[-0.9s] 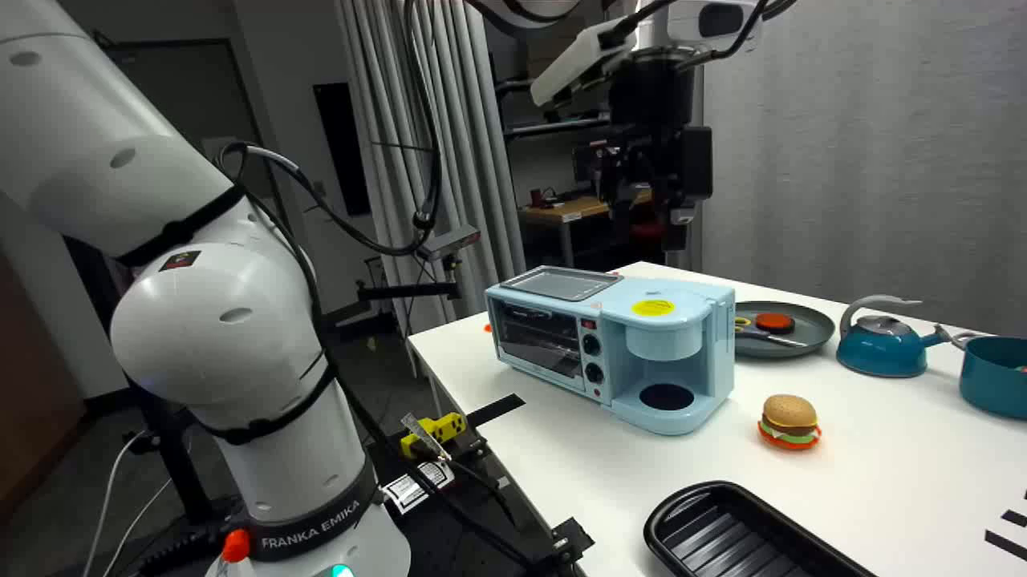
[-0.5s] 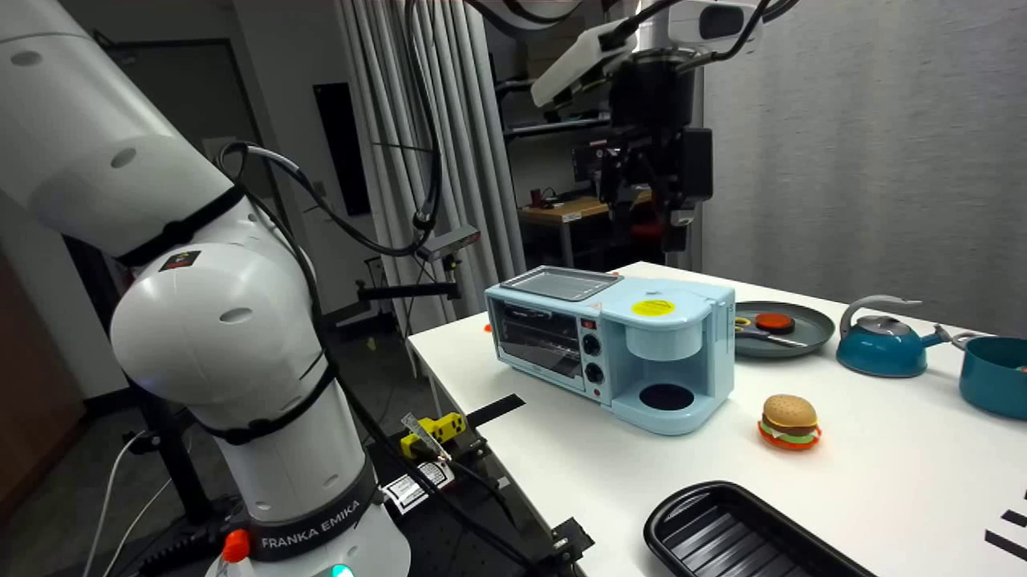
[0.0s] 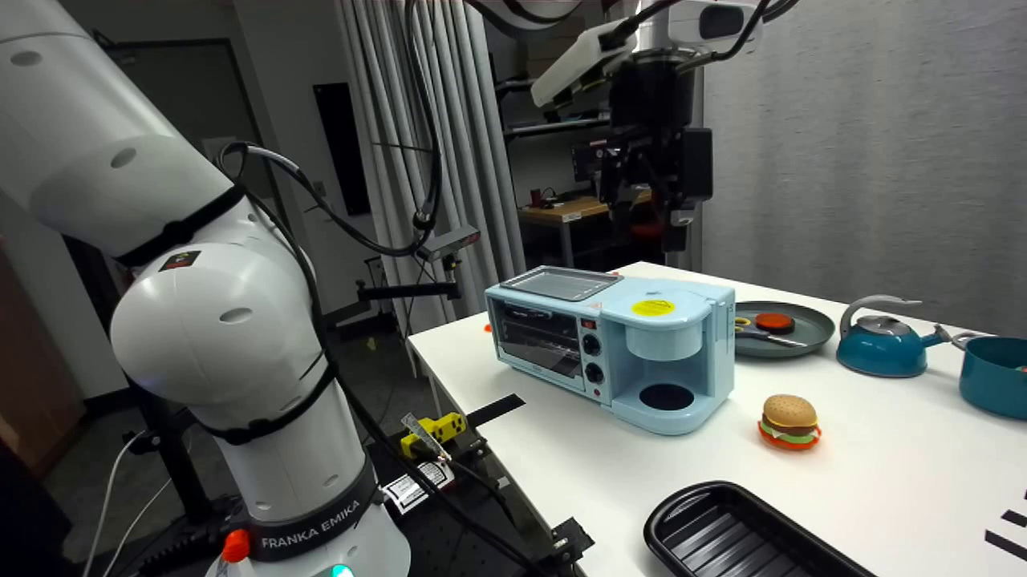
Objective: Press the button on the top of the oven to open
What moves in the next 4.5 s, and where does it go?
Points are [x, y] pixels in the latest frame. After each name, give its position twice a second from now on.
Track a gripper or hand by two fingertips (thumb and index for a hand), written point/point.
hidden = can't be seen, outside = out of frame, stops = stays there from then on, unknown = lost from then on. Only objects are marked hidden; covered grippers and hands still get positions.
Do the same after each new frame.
operator's hand: outside outside [35, 224]/[67, 256] [124, 243]/[148, 267] [157, 237]/[183, 256] [165, 244]/[191, 263] [173, 251]/[199, 269] [180, 256]/[205, 274] outside outside
gripper: [676, 250]/[626, 244] [676, 250]/[626, 244] [673, 250]/[624, 246] [655, 252]/[608, 251] [654, 245]/[608, 248] [662, 243]/[616, 246] [670, 255]/[627, 254] [653, 268]/[628, 266] [646, 271]/[645, 271] [652, 277]/[651, 277]

